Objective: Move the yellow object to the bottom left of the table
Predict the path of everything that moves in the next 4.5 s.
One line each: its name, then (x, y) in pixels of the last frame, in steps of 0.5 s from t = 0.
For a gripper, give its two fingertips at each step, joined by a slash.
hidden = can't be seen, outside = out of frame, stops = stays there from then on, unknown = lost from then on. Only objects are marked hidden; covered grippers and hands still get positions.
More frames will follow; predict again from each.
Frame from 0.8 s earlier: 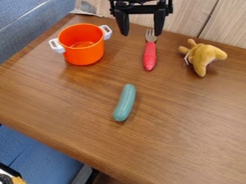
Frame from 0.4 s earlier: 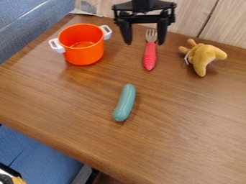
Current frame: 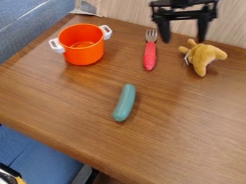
yellow plush toy: (202, 56) (203, 56) (202, 54) (196, 50) (191, 46) (150, 24) (98, 40) (62, 67) (59, 80) (59, 83)
black robot gripper: (166, 43)/(201, 42) (182, 53)/(215, 56) (189, 59)/(220, 63) (186, 58)/(209, 60) (183, 57)/(199, 58) (143, 37)/(160, 37) (92, 54)/(110, 53) (58, 82)/(76, 80) (51, 95)/(75, 92) (48, 90)/(82, 88)

